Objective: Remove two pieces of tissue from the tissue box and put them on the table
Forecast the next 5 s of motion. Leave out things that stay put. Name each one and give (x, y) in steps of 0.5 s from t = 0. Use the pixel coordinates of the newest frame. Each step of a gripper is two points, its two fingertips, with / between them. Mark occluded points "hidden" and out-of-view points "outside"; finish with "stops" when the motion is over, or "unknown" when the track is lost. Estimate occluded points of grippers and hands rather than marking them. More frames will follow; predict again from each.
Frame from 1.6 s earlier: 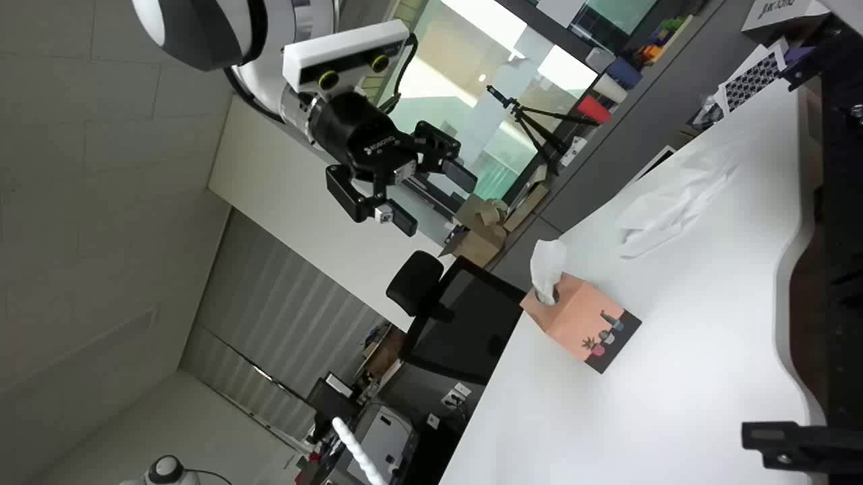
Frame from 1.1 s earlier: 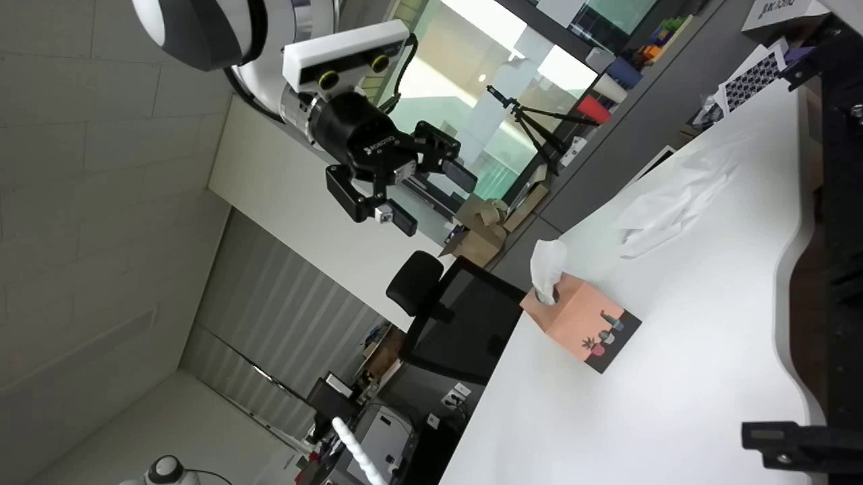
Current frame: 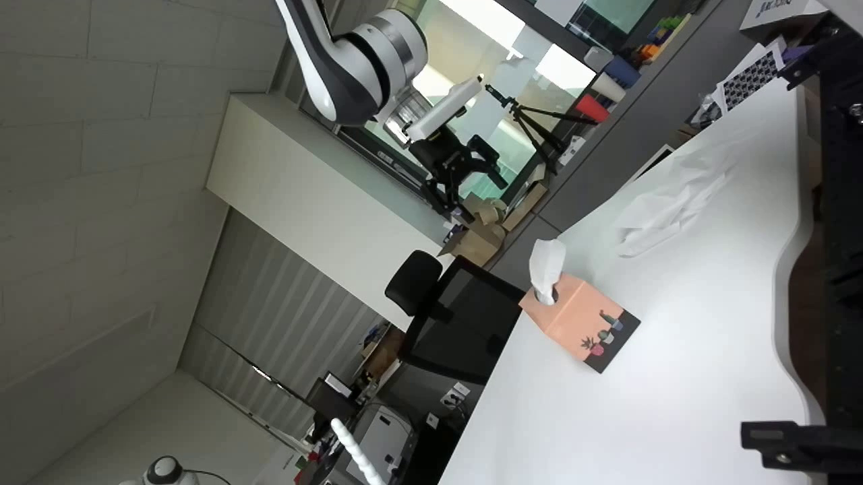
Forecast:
white tissue: (546, 268) (546, 268) (546, 268) (546, 268) (546, 268) (546, 268) (546, 268) (546, 268) (540, 267) (528, 265) (520, 250)
black two-finger gripper: (468, 221)/(504, 186) (464, 220)/(499, 186) (459, 218)/(494, 187) (459, 221)/(493, 192) (479, 239)/(513, 216) (502, 256)/(534, 234) (511, 265)/(544, 243) (514, 263)/(539, 245) (516, 254)/(526, 246) (501, 236)/(507, 232) (486, 215)/(491, 211)

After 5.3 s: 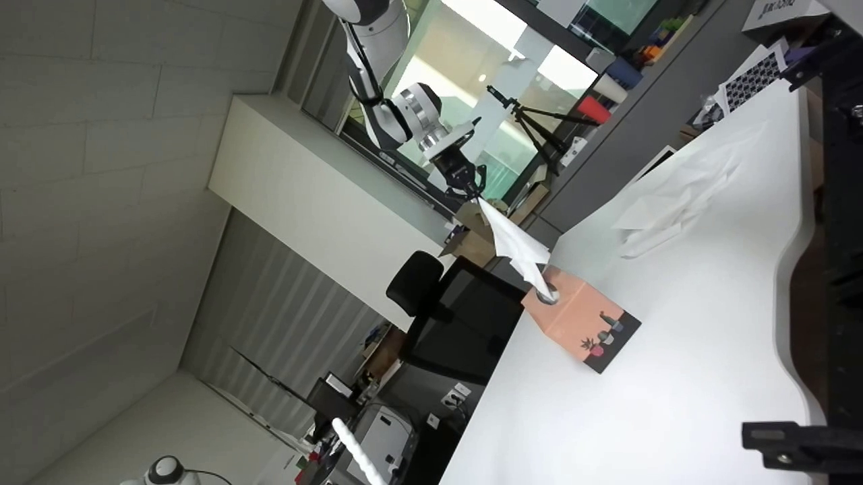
white tissue: (514, 240) (554, 225) (595, 210) (613, 221) (614, 228) (600, 237) (592, 248) stops
black two-finger gripper: (476, 201)/(480, 197) (508, 194)/(512, 190) (539, 188)/(543, 184) (568, 197)/(572, 193) (582, 209)/(596, 202) (553, 216)/(570, 197) (498, 251)/(522, 224) (488, 275)/(519, 249) (504, 276)/(535, 245) (517, 268)/(540, 235) (520, 267)/(536, 248)

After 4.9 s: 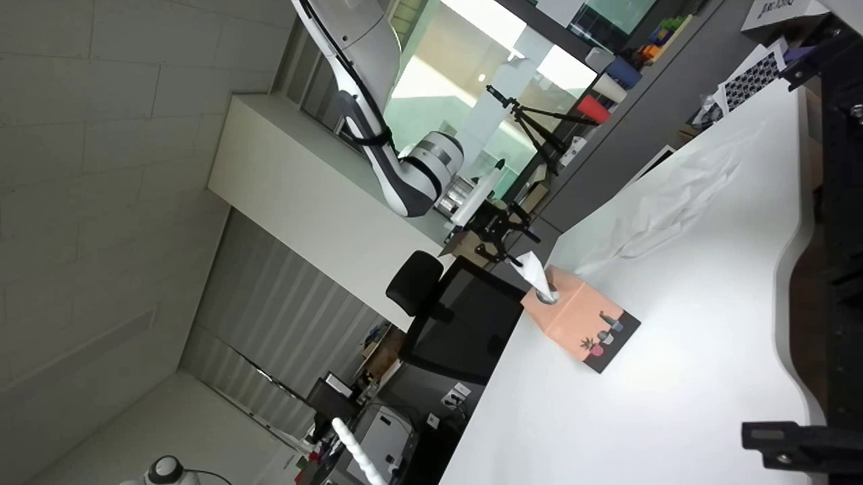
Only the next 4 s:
white tissue: (533, 275) (533, 275) (530, 275) (524, 258) (560, 230) (599, 201) (625, 193) (645, 188) (655, 182)
black two-finger gripper: (520, 265)/(539, 241) (519, 272)/(525, 265) (515, 271)/(519, 267) (492, 233)/(496, 229) (533, 199)/(537, 195) (578, 166)/(582, 162) (587, 174)/(594, 164) (572, 189)/(586, 170) (508, 191)/(535, 158)

